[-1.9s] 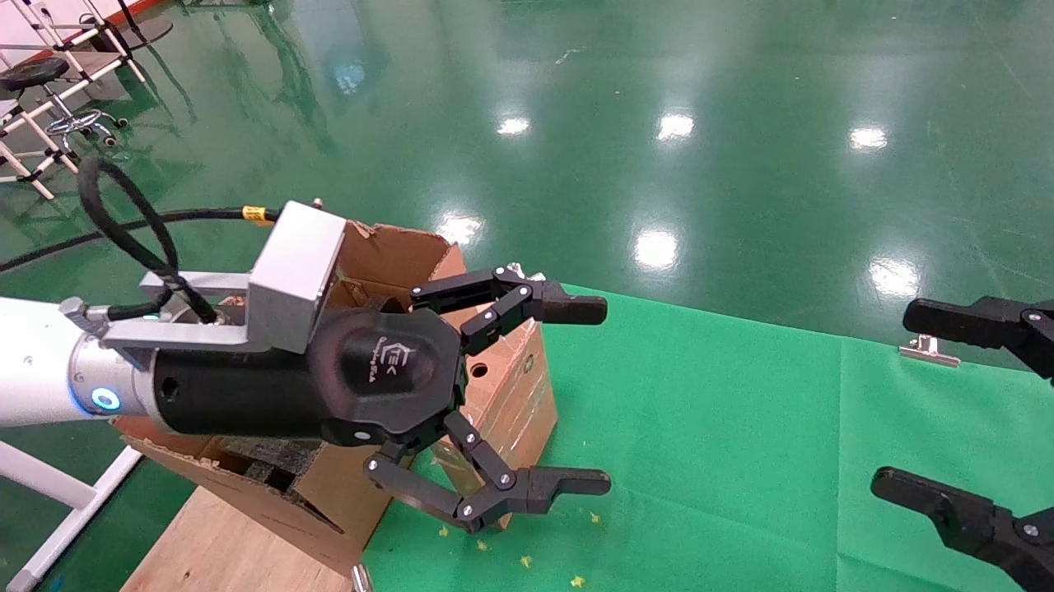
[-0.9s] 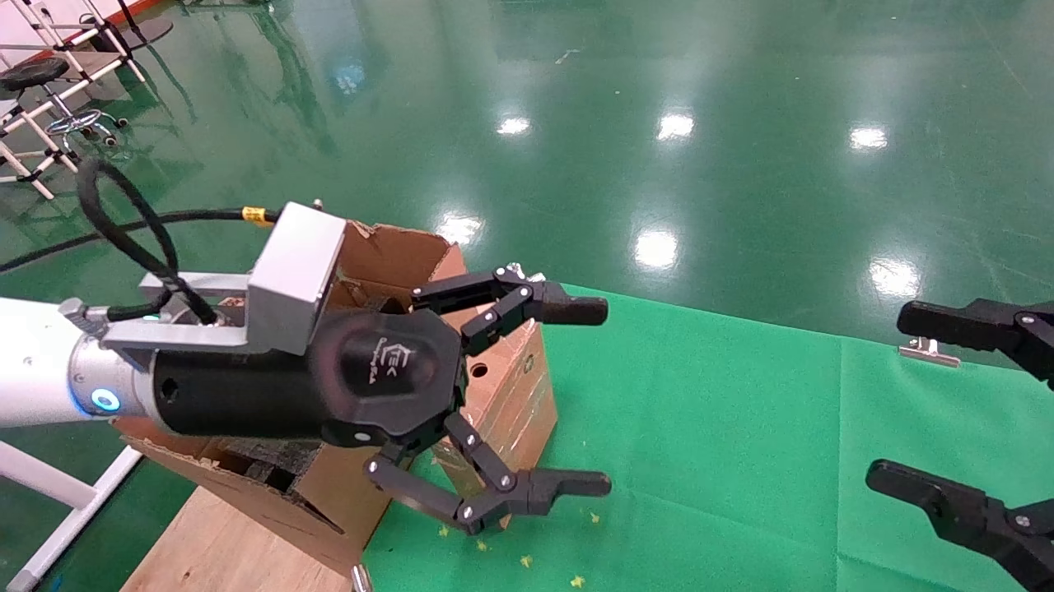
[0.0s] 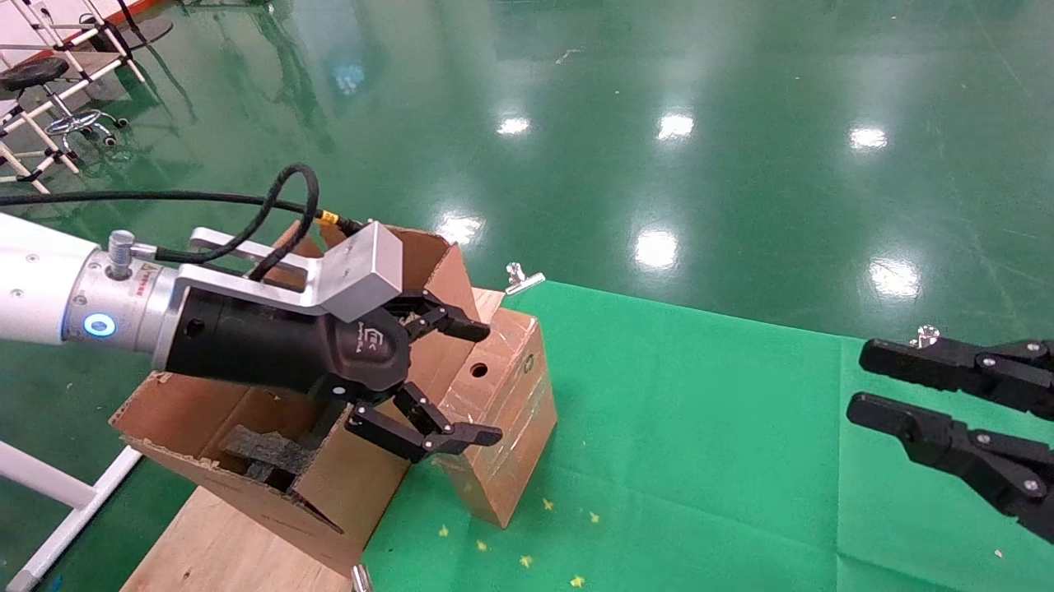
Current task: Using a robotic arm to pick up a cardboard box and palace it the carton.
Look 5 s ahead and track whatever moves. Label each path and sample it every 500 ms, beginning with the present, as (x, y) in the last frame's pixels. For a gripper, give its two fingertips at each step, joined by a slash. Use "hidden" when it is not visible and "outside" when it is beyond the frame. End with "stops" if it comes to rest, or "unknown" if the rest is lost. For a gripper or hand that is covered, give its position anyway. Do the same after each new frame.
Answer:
small taped cardboard box: (492, 418) (492, 418) (492, 418) (492, 418) (492, 418) (493, 418) (496, 422) (496, 383) (457, 191) (289, 213) (225, 275)
robot's left gripper: (493, 448)/(491, 359) (503, 417)/(487, 348) (508, 414)/(481, 359) (514, 429)/(483, 377) (521, 434)/(486, 382) (523, 436)/(489, 387) (520, 429)/(496, 395) (516, 406)/(505, 391) (450, 214)/(441, 207) (262, 163)/(254, 161) (226, 261)/(218, 259)

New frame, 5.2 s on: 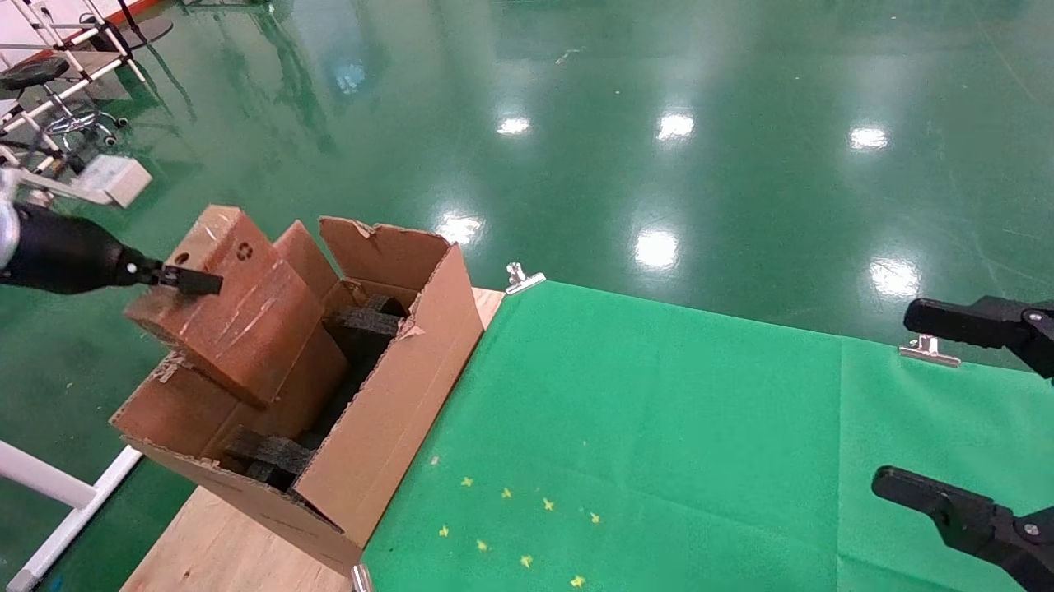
small taped cardboard box: (229, 304) (240, 327) (251, 344) (256, 352) (266, 354) (278, 362) (286, 375) (291, 386) (294, 391) (295, 391) (305, 403)
robot's left gripper: (232, 283)/(225, 281) (243, 312)/(236, 309) (246, 331)/(240, 328) (251, 339)/(244, 337) (261, 336)/(254, 334) (277, 353)/(271, 351) (294, 371)/(288, 368) (302, 389)/(297, 387) (305, 396)/(299, 394) (306, 396)/(294, 392) (308, 387)/(277, 376)

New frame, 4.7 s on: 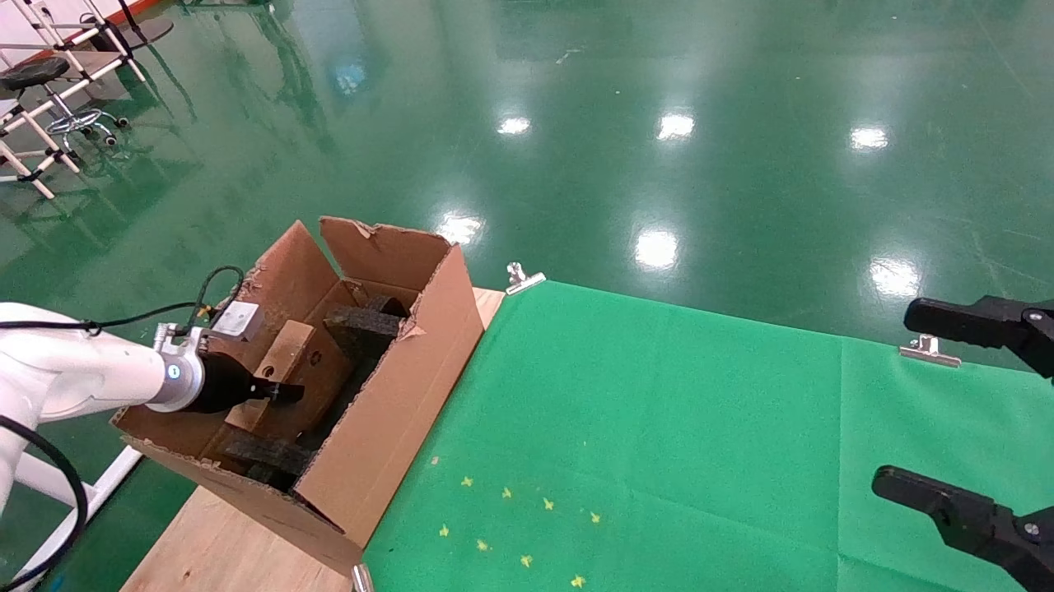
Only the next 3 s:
small taped cardboard box: (295, 391) (311, 411) stops
robot's left gripper: (306, 394)/(288, 388) (311, 377)/(275, 364) (332, 296)/(287, 281) (400, 220)/(358, 215) (441, 217)/(402, 218) (483, 249)/(447, 233) (534, 305)/(506, 260)

